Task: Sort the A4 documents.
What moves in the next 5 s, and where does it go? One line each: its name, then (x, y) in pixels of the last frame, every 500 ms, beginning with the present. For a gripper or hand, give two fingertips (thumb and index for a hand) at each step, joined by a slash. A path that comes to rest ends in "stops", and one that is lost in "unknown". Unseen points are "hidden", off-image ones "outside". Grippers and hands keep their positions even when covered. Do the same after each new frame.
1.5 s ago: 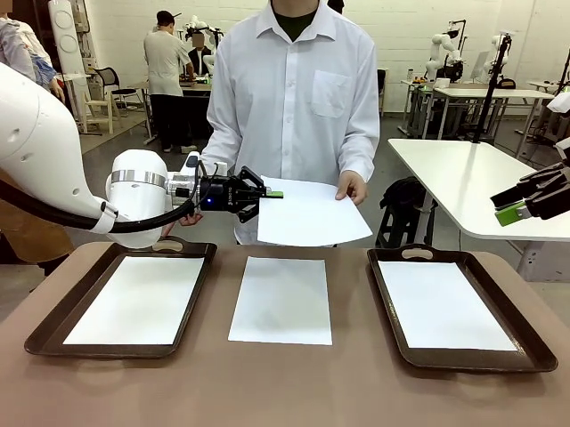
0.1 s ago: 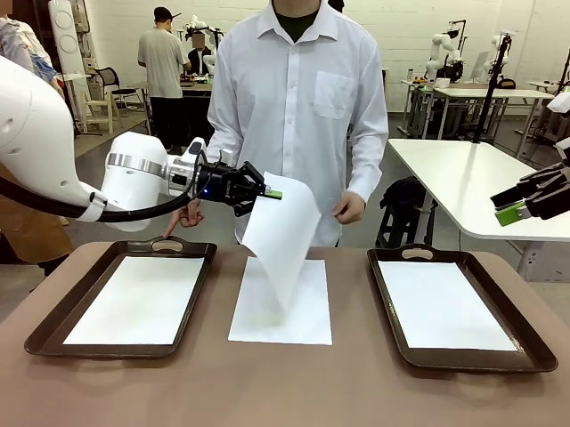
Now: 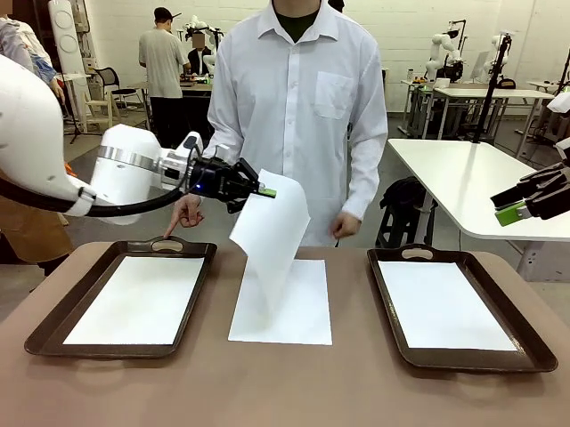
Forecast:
white paper sheet: (274, 236) (228, 245) (183, 254) (166, 265) (149, 276) (148, 285) (143, 291) (141, 294) stops
hand on the left: (193, 221)/(165, 237) (194, 220)/(167, 234) (195, 219)/(169, 231) (196, 219)/(170, 230) (196, 219)/(171, 229) (197, 218)/(170, 232) (197, 218)/(169, 233) (198, 219)/(170, 234) (199, 220)/(170, 234) (199, 221)/(170, 234) (212, 220)/(191, 229)
hand on the right: (332, 232)/(337, 238) (333, 239)/(338, 244) (334, 246)/(340, 250) stops
robot's left gripper: (275, 195)/(275, 195) (217, 203)/(217, 203) (186, 213)/(186, 214) (171, 226)/(170, 226) (149, 242)/(148, 242) (145, 257)/(145, 257) (135, 265)/(135, 265) (131, 269)/(130, 269) (131, 273)/(123, 278) (136, 260)/(112, 272) (133, 251)/(103, 266)

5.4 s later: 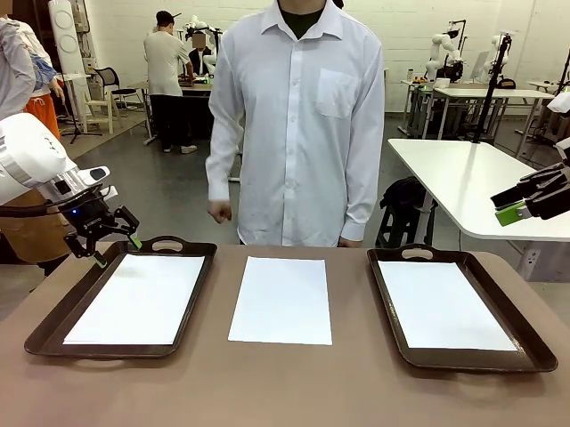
white paper sheet: (282, 301) (282, 301) (282, 301) (282, 301) (282, 301) (282, 301) (282, 301) (282, 301) (277, 280) (277, 241) (284, 221)
hand on the left: (229, 219)/(220, 222) (233, 228)/(224, 231) (236, 237)/(229, 240) (237, 241)/(230, 244) (235, 241)/(228, 244) (233, 237)/(224, 239) (236, 240)/(228, 246) (242, 249)/(238, 262) (246, 244)/(233, 255) (238, 223)/(235, 230) (238, 206)/(248, 217)
hand on the right: (339, 247)/(346, 251) (336, 247)/(343, 250) (333, 247)/(340, 250) (331, 246)/(338, 250) (329, 246)/(336, 250) (326, 237)/(332, 241) (327, 240)/(334, 248) (331, 255)/(342, 268) (311, 251)/(321, 257) (303, 227)/(316, 237) (301, 209)/(313, 217)
robot's left gripper: (138, 248)/(106, 265) (136, 248)/(103, 264) (137, 247)/(105, 263) (153, 181)/(123, 183) (121, 155)/(107, 152) (94, 184)/(102, 176) (117, 185)/(120, 174) stops

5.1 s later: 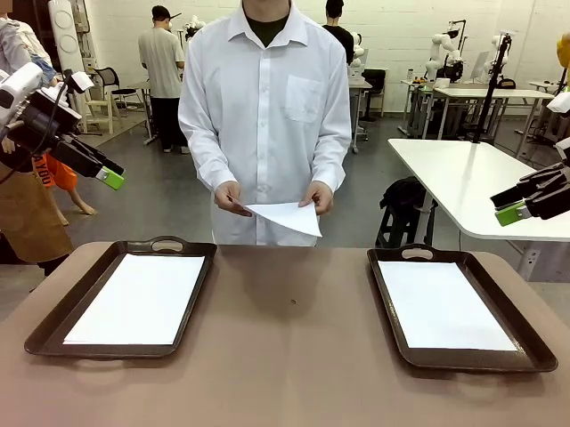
white paper sheet: (285, 217) (297, 206) (289, 213) (289, 212) (289, 211) (288, 209) (287, 208) (287, 206) (287, 203) (287, 197) (296, 192)
hand on the left: (239, 203)/(249, 214) (250, 197)/(263, 208) (256, 202)/(248, 207) (257, 202)/(248, 207) (257, 202)/(248, 207) (257, 201)/(248, 207) (256, 201)/(248, 206) (233, 206)/(220, 215) (193, 216)/(174, 231) (179, 219)/(157, 238) (183, 217)/(159, 234)
hand on the right: (300, 206)/(313, 213) (313, 202)/(325, 206) (316, 204)/(330, 207) (317, 203)/(330, 207) (317, 203)/(330, 207) (316, 202)/(329, 206) (315, 201)/(329, 205) (314, 200)/(328, 204) (313, 199)/(327, 202) (313, 195)/(326, 199) (324, 193)/(334, 201)

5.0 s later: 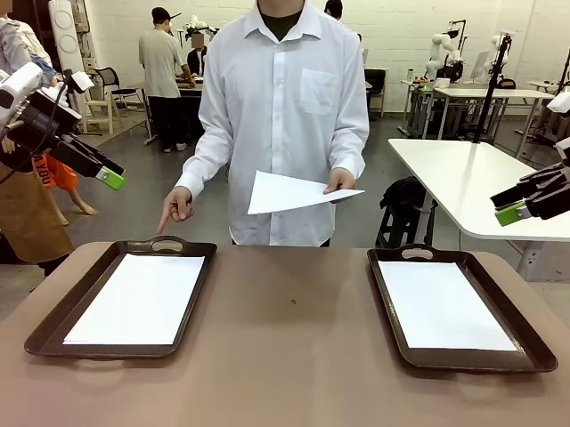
white paper sheet: (296, 192) (298, 192) (297, 193) (296, 194) (297, 196) (295, 198) (293, 200) (293, 201) (293, 202) (295, 202) (297, 208)
robot's left gripper: (120, 184)/(122, 175) (142, 189)/(143, 185) (188, 198)/(186, 209) (218, 193)/(216, 214) (234, 181)/(234, 206) (251, 181)/(251, 208) (262, 179)/(262, 209) (270, 182)/(269, 217) (274, 189)/(274, 212) (275, 198)/(276, 203) (275, 200)/(275, 200)

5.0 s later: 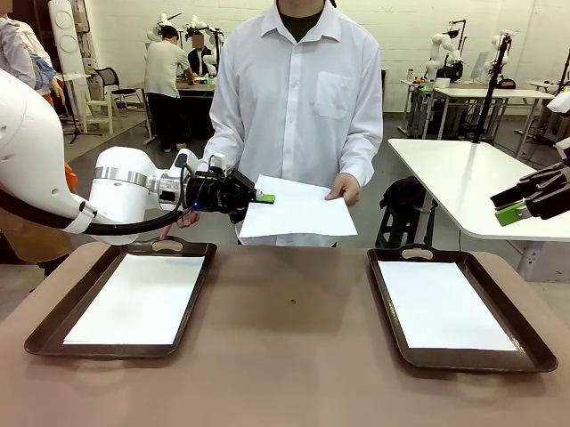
white paper sheet: (297, 208) (294, 225) (287, 222) (276, 222) (248, 235) (219, 248) (183, 260) (164, 266) (156, 275) (146, 290) (141, 295)
hand on the right: (325, 198)/(340, 205) (338, 197)/(344, 204) (338, 223)/(344, 228) (338, 244)/(344, 247) stops
robot's left gripper: (275, 200)/(275, 200) (274, 200)/(274, 200) (274, 200)/(274, 200) (274, 200)/(274, 200) (273, 202)/(273, 202) (227, 225)/(227, 225) (175, 235)/(175, 235) (159, 240)/(159, 241) (150, 251)/(150, 251) (130, 276)/(130, 276) (126, 283)/(126, 283)

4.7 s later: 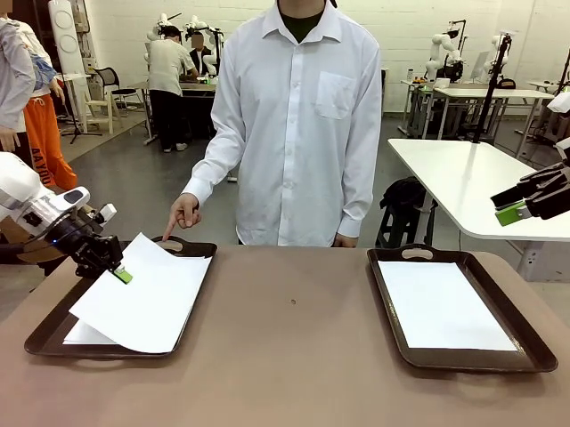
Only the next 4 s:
hand on the left: (189, 225)/(164, 240) (189, 224)/(165, 240) (198, 224)/(178, 237) (213, 225)/(200, 234) (229, 226)/(223, 231) (236, 229)/(231, 233) (237, 235)/(231, 239) (238, 241)/(231, 245) (237, 241)/(230, 245)
robot's left gripper: (128, 282)/(128, 282) (124, 283)/(124, 283) (121, 284)/(118, 286) (124, 279)/(109, 287) (124, 273)/(97, 287) (122, 266)/(93, 280) stops

